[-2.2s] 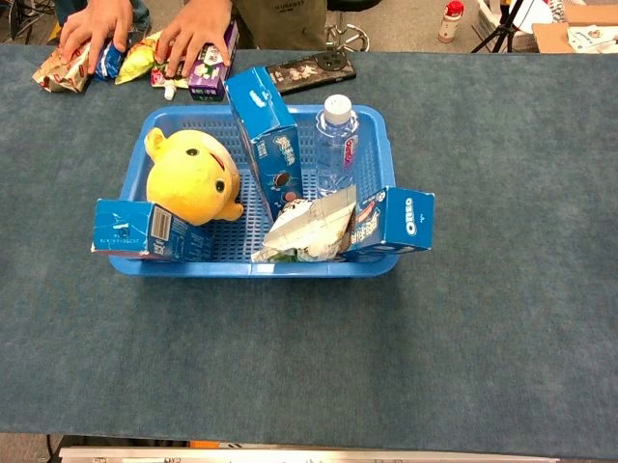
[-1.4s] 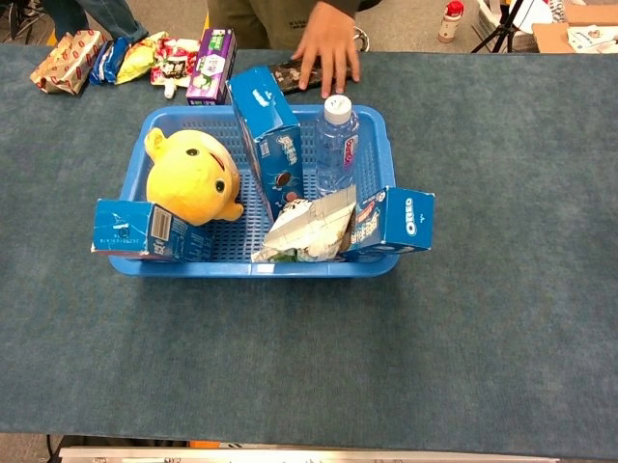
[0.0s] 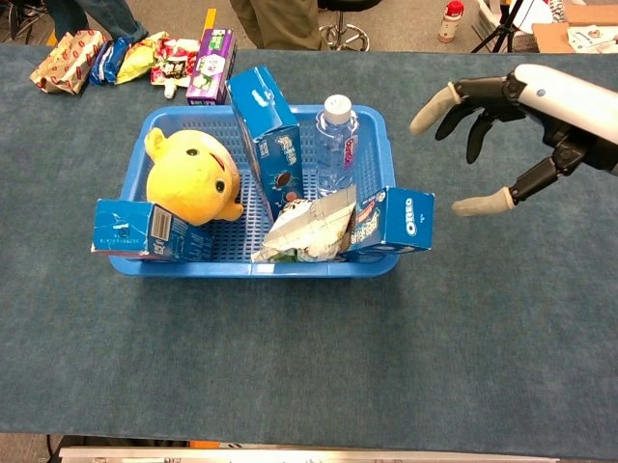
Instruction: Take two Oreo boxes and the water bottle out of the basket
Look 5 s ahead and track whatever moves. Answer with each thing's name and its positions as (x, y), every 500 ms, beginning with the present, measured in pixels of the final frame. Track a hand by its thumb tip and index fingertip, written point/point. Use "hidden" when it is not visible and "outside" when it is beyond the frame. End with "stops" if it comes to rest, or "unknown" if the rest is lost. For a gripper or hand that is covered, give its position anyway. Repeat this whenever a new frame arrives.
slim blue Oreo box: (384, 225) (384, 225) (383, 226) (381, 224) (383, 204) (395, 151) (420, 77) (485, 85) (539, 158) (550, 205) (550, 201)
crumpled white snack bag: (308, 229) (308, 229) (308, 229) (306, 229) (287, 230) (277, 231) stops
right robot hand: (455, 207)/(412, 130) (434, 241)/(380, 162) (423, 269)/(360, 201) (406, 261)/(347, 195) (405, 233)/(372, 177) (423, 175)/(404, 116) (457, 95)/(442, 30) (515, 103)/(497, 45) (564, 172)/(521, 103) (575, 193)/(507, 82) (519, 143)/(460, 14)

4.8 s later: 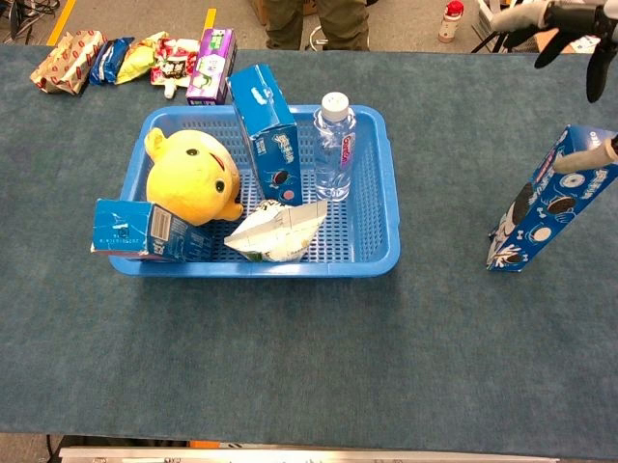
slim blue Oreo box: (550, 198) (550, 205) (537, 201) (527, 198) (522, 198) (517, 198) (517, 199) (517, 199) (518, 198) (523, 197) (517, 195)
clear water bottle: (333, 148) (333, 148) (333, 148) (333, 148) (333, 148) (333, 148) (342, 153) (348, 151) (347, 138) (344, 112) (350, 81)
right robot hand: (555, 166)/(493, 24) (464, 109)/(410, 0) (393, 122)/(338, 16) (366, 145)/(303, 55) (362, 158)/(299, 81) (358, 167)/(303, 100) (360, 165)/(325, 118) (362, 161)/(336, 117) (360, 150)/(337, 103) (359, 126)/(335, 75) (364, 98)/(341, 41)

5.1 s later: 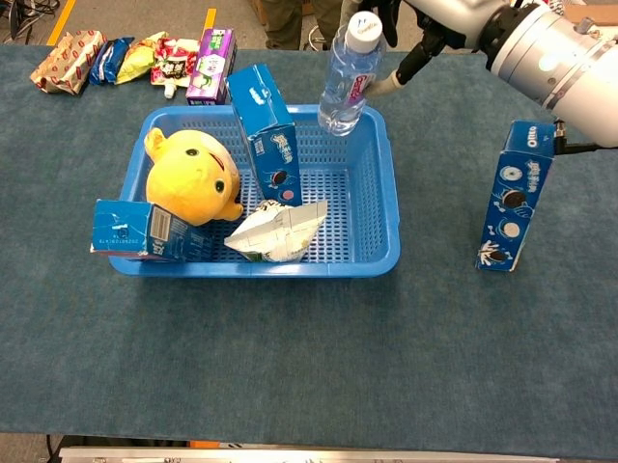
slim blue Oreo box: (516, 195) (467, 179) (455, 176) stops
clear water bottle: (351, 74) (392, 38) (469, 68) (511, 138) (525, 198) (537, 233) (541, 241) stops
right robot hand: (365, 93)/(343, 34) (406, 56)/(387, 5) (484, 85)/(463, 28) (531, 155)/(506, 94) (549, 211)/(520, 158) (582, 236)/(531, 175) (594, 190)/(541, 98) (584, 117)/(547, 0) (563, 86)/(529, 0) (529, 53)/(497, 0) (510, 33)/(483, 0)

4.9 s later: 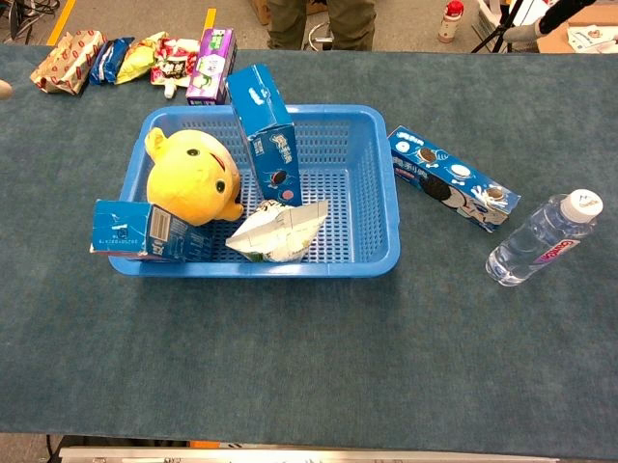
blue and pink Oreo box: (153, 233) (153, 233) (153, 233) (152, 234) (152, 237) (150, 239) (150, 231) (157, 223) (158, 211) (173, 189) (189, 152)
blue and pink Oreo box: (266, 136) (266, 136) (266, 136) (266, 136) (266, 136) (266, 136) (266, 136) (266, 136) (269, 135) (289, 131) (343, 141)
yellow plush toy: (193, 177) (193, 177) (193, 177) (193, 177) (194, 177) (193, 176) (195, 176) (203, 174) (209, 171) (221, 167) (240, 156)
right robot hand: (505, 36)/(478, 0) (532, 21)/(502, 0) (557, 11)/(528, 0) (570, 9)/(541, 0) (571, 14)/(541, 0) (572, 19)/(541, 0) (572, 22)/(541, 0) (576, 21)/(545, 0) (581, 22)/(549, 0) (585, 20)/(555, 0) (588, 22)/(559, 0)
left robot hand: (0, 241)/(11, 92) (52, 265)/(91, 123) (103, 277)/(143, 152) (126, 279)/(166, 177) (131, 271)/(161, 207) (132, 266)/(156, 211) (131, 252)/(148, 196) (127, 235)/(145, 178) (125, 216)/(144, 157) (147, 188)/(169, 127) (155, 143)/(176, 79)

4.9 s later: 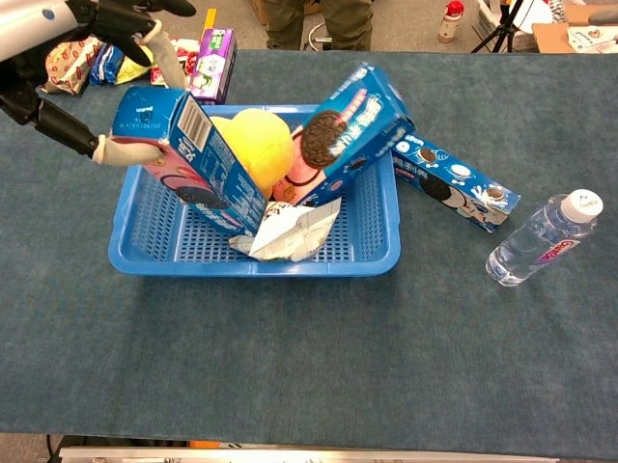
blue and pink Oreo box: (191, 161) (180, 118) (129, 109) (77, 98) (38, 108) (11, 138) (9, 177) (57, 196) (85, 199) stops
yellow plush toy: (238, 157) (247, 151) (247, 151) (245, 157) (242, 170) (240, 174) stops
right robot hand: (589, 19)/(560, 0) (585, 32)/(555, 0) (581, 41)/(552, 0) (578, 47)/(550, 0) (578, 54)/(550, 0) (573, 71)/(550, 0) (576, 84)/(556, 0) (586, 95)/(569, 0) (605, 115)/(589, 0) outside outside
left robot hand: (160, 153)/(182, 90) (133, 101)/(151, 34) (70, 94)/(83, 28) outside outside outside outside outside outside outside outside

